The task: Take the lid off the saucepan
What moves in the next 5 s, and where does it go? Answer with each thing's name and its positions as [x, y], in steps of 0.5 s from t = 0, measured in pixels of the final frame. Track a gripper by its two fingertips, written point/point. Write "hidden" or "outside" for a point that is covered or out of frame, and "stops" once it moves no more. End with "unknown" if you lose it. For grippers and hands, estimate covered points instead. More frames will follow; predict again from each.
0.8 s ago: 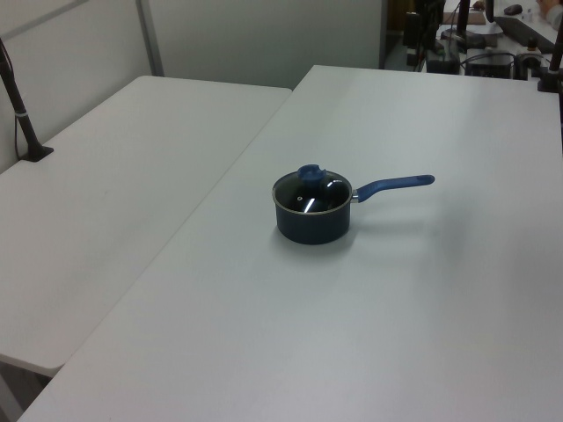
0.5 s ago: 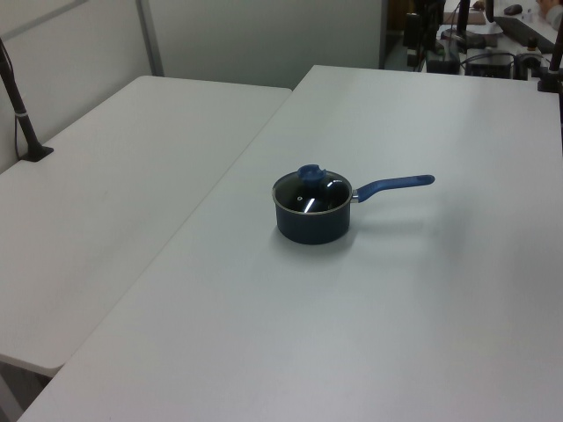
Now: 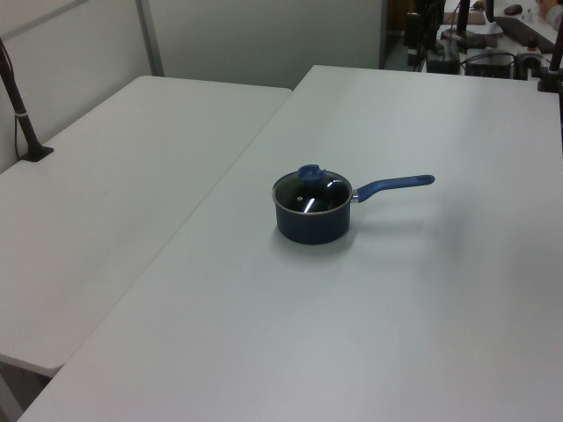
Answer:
glass lid with blue knob: [312, 190] [312, 190] [312, 190] [312, 190] [312, 190] [312, 190] [313, 188] [313, 186] [313, 173] [330, 142] [364, 144]
gripper: [429, 50]/[413, 66] [406, 64]/[386, 75] [360, 121]/[330, 131] [337, 140]/[307, 150] [332, 165]/[304, 179] [326, 167]/[301, 180] [323, 170]/[303, 182] [322, 171]/[304, 182] [317, 156]/[299, 166] [336, 122]/[320, 131] [371, 130]/[359, 140]

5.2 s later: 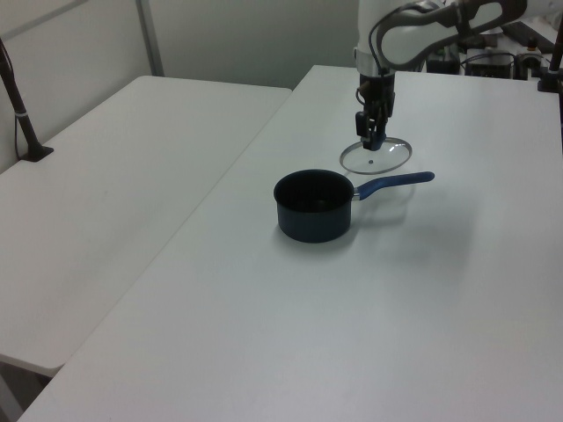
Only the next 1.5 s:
glass lid with blue knob: [376, 154] [389, 165] [400, 165] [400, 165]
gripper: [379, 139]/[368, 149] [395, 152]/[385, 163] [413, 153]/[401, 168] [413, 110]/[396, 125]

